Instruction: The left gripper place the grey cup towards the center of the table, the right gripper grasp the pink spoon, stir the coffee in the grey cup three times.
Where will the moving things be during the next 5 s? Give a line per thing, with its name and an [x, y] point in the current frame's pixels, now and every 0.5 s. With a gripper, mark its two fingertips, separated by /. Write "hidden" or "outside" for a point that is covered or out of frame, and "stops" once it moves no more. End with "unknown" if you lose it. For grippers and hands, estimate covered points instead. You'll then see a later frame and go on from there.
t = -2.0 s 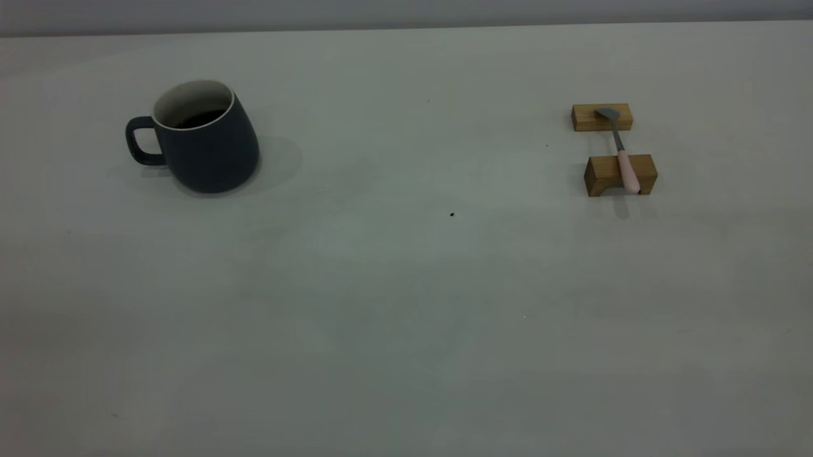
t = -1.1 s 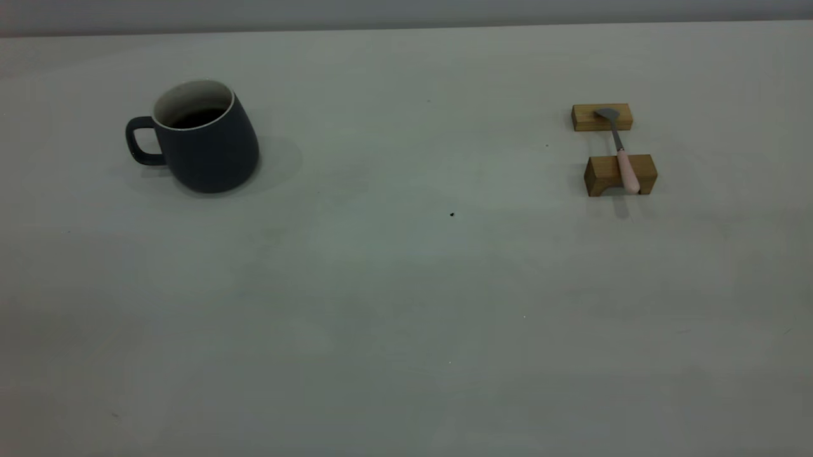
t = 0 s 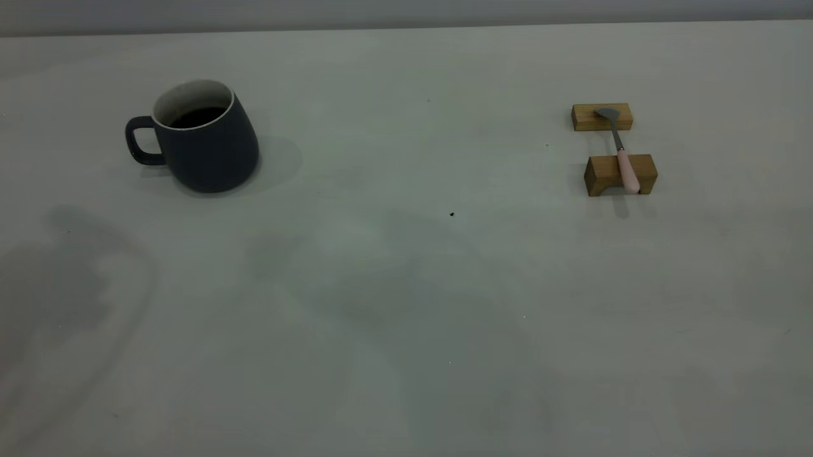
dark grey cup: [201, 136] [201, 136] [201, 136] [204, 136] [221, 137] [308, 147] [351, 146] stops
robot's left gripper: outside [44, 32]/[57, 75] [111, 84]/[108, 126] [135, 101]/[130, 142] [169, 117]/[165, 137] [258, 124]/[255, 142] [300, 123]/[299, 143] [284, 57]/[287, 111] outside outside outside

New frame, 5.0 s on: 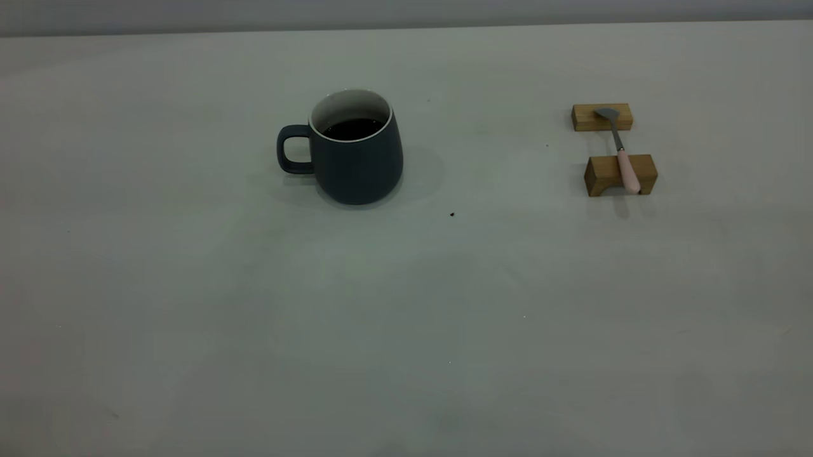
robot's right gripper: outside outside outside outside outside outside outside [677, 149]/[736, 142] [641, 170]/[693, 163] [616, 189]/[664, 181] [632, 194]/[644, 192]

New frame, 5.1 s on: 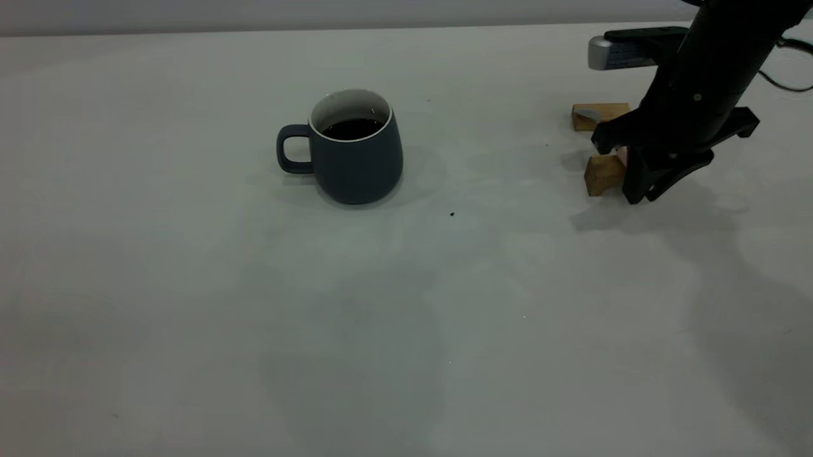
pink-handled spoon: [614, 145] hidden [372, 3] [334, 51] [320, 98] [328, 106] [340, 107] [348, 107] stops
robot's right gripper: [634, 193]/[645, 191] [568, 40]/[581, 48] outside outside [286, 53]/[283, 63] [329, 54]/[326, 62] [323, 46]/[323, 58] [297, 56]/[297, 66] [324, 58]/[325, 69] [306, 46]/[307, 58] [309, 66]/[313, 80]

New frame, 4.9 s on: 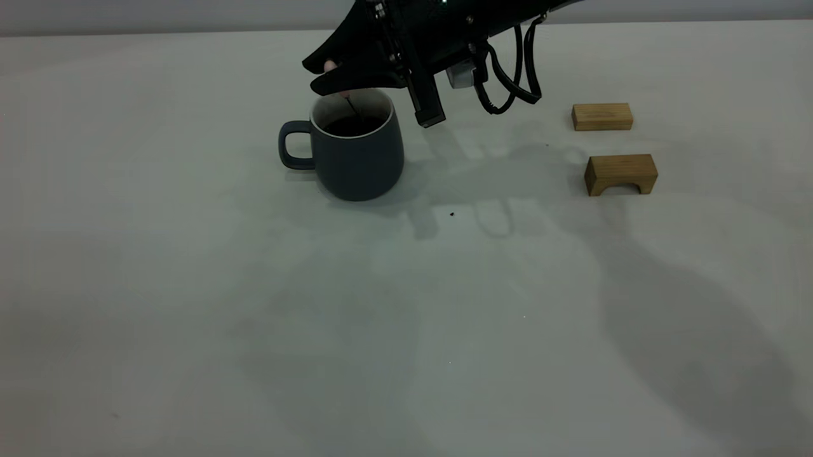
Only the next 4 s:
pink-handled spoon: [348, 103] [338, 103] [360, 137] stops
robot's right gripper: [316, 66]/[321, 80] [303, 63]/[308, 79] [301, 58]/[327, 118] outside outside outside outside outside outside

